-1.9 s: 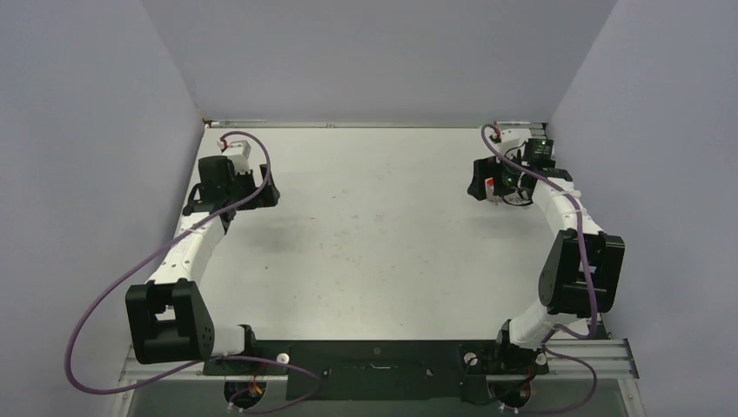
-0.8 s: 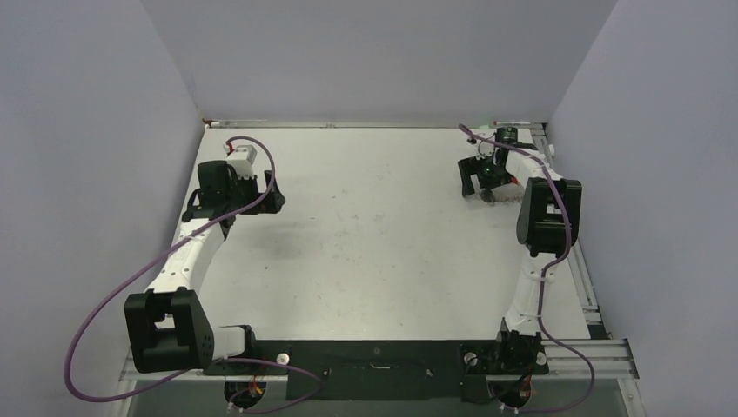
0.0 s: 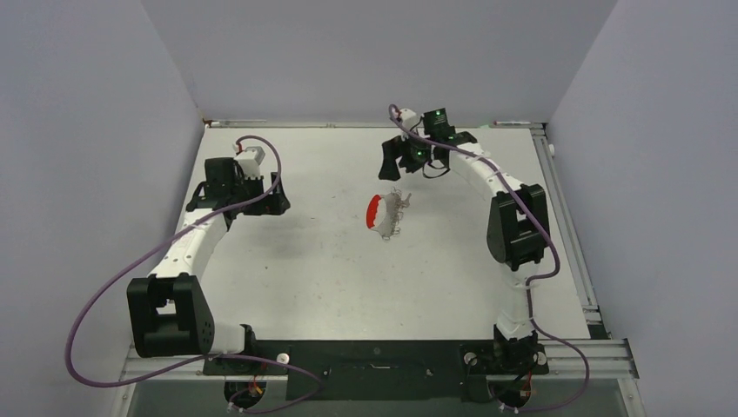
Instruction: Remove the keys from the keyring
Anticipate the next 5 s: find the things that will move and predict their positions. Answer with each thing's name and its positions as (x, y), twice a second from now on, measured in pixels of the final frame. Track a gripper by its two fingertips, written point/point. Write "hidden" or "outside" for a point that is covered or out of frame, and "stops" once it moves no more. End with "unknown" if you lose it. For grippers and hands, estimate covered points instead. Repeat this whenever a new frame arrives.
metal keyring holder with red handle: (384, 214) (384, 214) (377, 217) (374, 220) (374, 222) (368, 227) (363, 236) (357, 245) (356, 248) (356, 246) (352, 239)
small silver key: (406, 200) (406, 200) hidden (384, 243) (384, 243) (378, 247) (362, 259) (346, 270) hidden hidden hidden
robot's left gripper: (260, 203)/(289, 204) (263, 203)/(293, 204) (276, 205)/(304, 208) (292, 211)/(317, 213) (300, 213)/(324, 214) (303, 216)/(326, 217) (307, 220)/(325, 222) (332, 238)/(344, 246) (335, 249)/(347, 257) (338, 248)/(340, 249) (339, 233)/(340, 235)
robot's right gripper: (379, 179)/(398, 167) (384, 194)/(403, 184) (383, 243)/(399, 232) (381, 232)/(396, 218) (379, 219)/(397, 201) (374, 249)/(388, 232) (372, 258)/(387, 241) (382, 231)/(402, 219) (390, 226)/(410, 216) (383, 231)/(402, 220) (371, 234)/(387, 228)

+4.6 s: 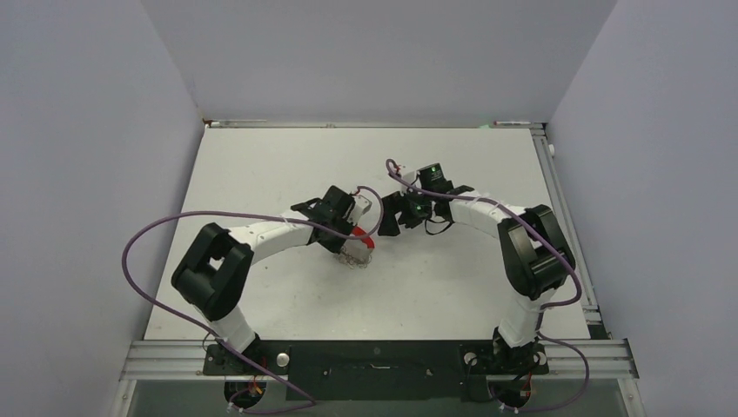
metal keyring holder with red handle: (356, 245) (350, 237) (344, 228) (346, 209) (351, 203) (355, 199) (353, 198) (360, 197) (364, 194) (354, 194) (342, 201)
small silver key: hidden hidden hidden (337, 213) (339, 212) (340, 214) (339, 225) (352, 227) (358, 225) (355, 223) (345, 225)
robot's left gripper: (337, 246)/(339, 247) (338, 232)/(339, 233) (335, 215)/(336, 216) (341, 191)/(342, 191) (340, 187)/(341, 188) (336, 199)/(337, 199) (317, 197)/(337, 210) (294, 197)/(317, 211) (312, 196)/(330, 215) (334, 207)/(349, 226) (342, 211)/(348, 219)
robot's right gripper: (379, 233)/(398, 222) (372, 232)/(385, 230) (369, 220)/(373, 230) (357, 210)/(355, 231) (355, 196)/(351, 214) (361, 193)/(360, 196) (359, 193)/(359, 194) (357, 194)/(359, 192) (364, 188)/(366, 186) (348, 194)/(349, 192) (338, 200)/(340, 197)

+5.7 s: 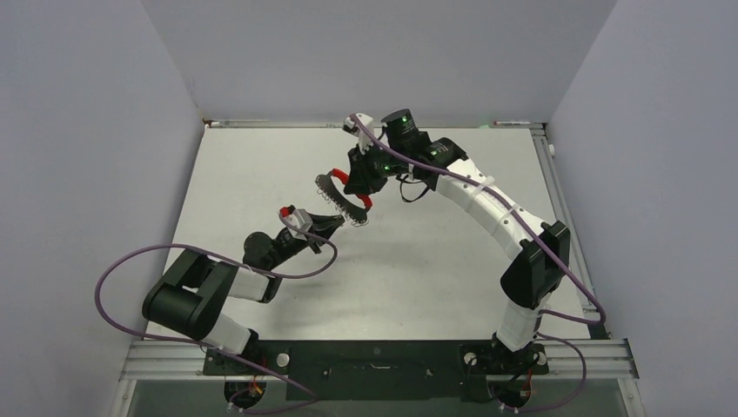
metal keyring holder with red handle: (344, 196) (349, 199) (366, 211) (379, 227) (387, 239) (390, 243) (391, 244) (391, 244) (390, 245) (386, 249) (378, 250)
robot's left gripper: (343, 216)/(344, 218) (342, 217)/(343, 219) (348, 216)/(349, 218) (356, 240)/(356, 242) (360, 249)/(361, 250) (360, 248)/(361, 250) (358, 247)/(359, 249) (358, 248)/(359, 249) (357, 250)/(358, 251) (353, 256)/(353, 257) (351, 252)/(351, 253)
robot's right gripper: (345, 191)/(347, 188) (352, 193)/(354, 192) (372, 204)/(374, 203) (386, 230)/(388, 230) (392, 237)/(394, 237) (395, 239)/(397, 240) (396, 239)/(398, 240) (397, 241)/(399, 242) (395, 242)/(396, 242) (392, 245)/(395, 245) (393, 241)/(404, 237)

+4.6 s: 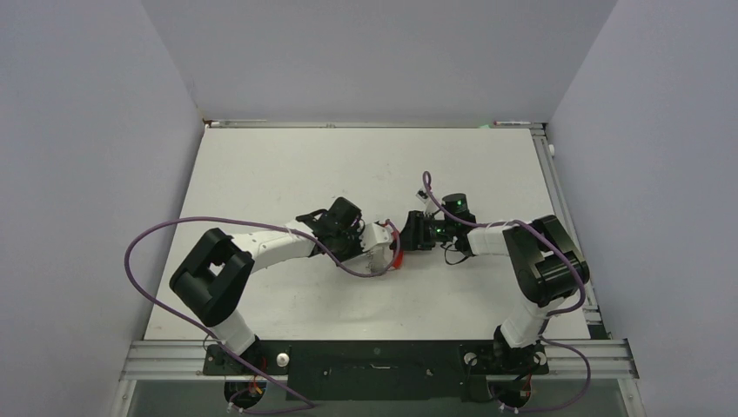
metal keyring holder with red handle: (384, 250) (376, 250) (371, 238) (374, 233) (374, 239) (369, 230) (378, 224) (392, 230) (399, 228) (381, 229) (375, 232)
small silver key: hidden hidden hidden hidden hidden hidden hidden (379, 228) (380, 224) (377, 216) (379, 212)
robot's left gripper: (352, 256)/(352, 257) (354, 245)/(354, 246) (364, 224)/(364, 226) (368, 222)/(368, 224) (368, 223)/(368, 225) (363, 216)/(363, 218) (375, 206)/(376, 208) (385, 218)/(386, 219) (389, 216)/(390, 217) (378, 216)/(379, 215) (378, 217)/(379, 216)
robot's right gripper: (391, 246)/(400, 246) (394, 234)/(405, 225) (405, 225)/(412, 213) (404, 224)/(409, 213) (403, 224)/(407, 212) (402, 202)/(413, 176) (406, 176)/(423, 156) (407, 208)/(422, 185) (410, 204)/(423, 180) (411, 204)/(422, 184) (391, 230)/(396, 214)

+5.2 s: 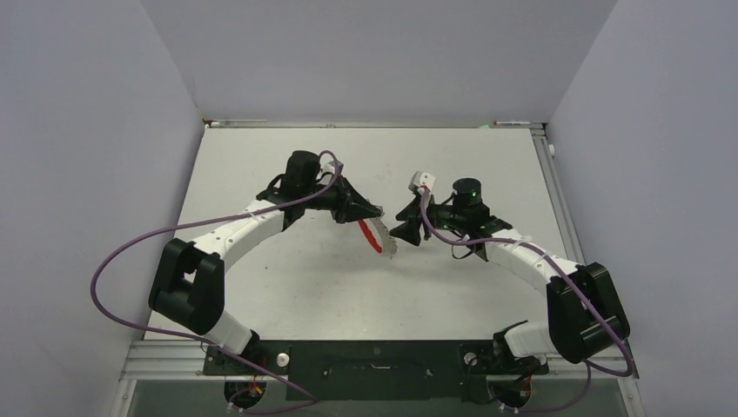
metal keyring holder with red handle: (376, 234) (375, 228) (383, 227) (384, 224) (378, 228) (382, 226) (380, 224) (382, 224) (382, 220) (382, 215) (386, 215)
robot's right gripper: (390, 231)/(395, 217) (386, 220)/(390, 206) (386, 212)/(389, 202) (390, 205)/(391, 203) (389, 221)/(392, 208) (388, 224)/(390, 208) (384, 223)/(386, 213) (385, 217)/(385, 214) (388, 211)/(388, 209) (389, 204)/(390, 202) (389, 202)/(389, 200)

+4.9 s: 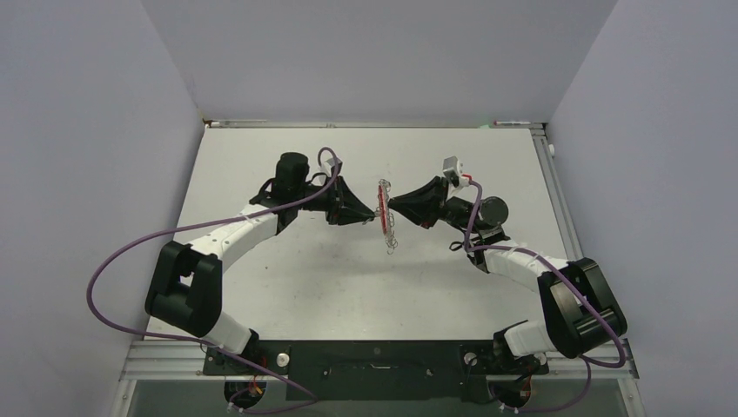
metal keyring holder with red handle: (386, 215) (386, 213) (385, 212) (384, 214) (382, 216) (382, 218) (375, 228) (368, 254) (362, 259) (371, 263) (371, 264)
robot's left gripper: (373, 216)/(374, 214) (352, 205)/(355, 197) (351, 190)/(353, 193) (370, 200)/(370, 204) (378, 207)/(378, 210) (378, 205)/(378, 206) (371, 212)/(372, 213) (362, 245)/(362, 246) (362, 250)/(362, 251) stops
robot's right gripper: (389, 202)/(389, 200) (389, 202)/(389, 200) (388, 199)/(389, 197) (386, 200)/(387, 198) (384, 202)/(385, 200) (384, 202)/(384, 200) (382, 212)/(388, 202) (381, 234)/(383, 223) (373, 248)/(374, 234) (368, 256)/(367, 245) (365, 258)/(365, 248)

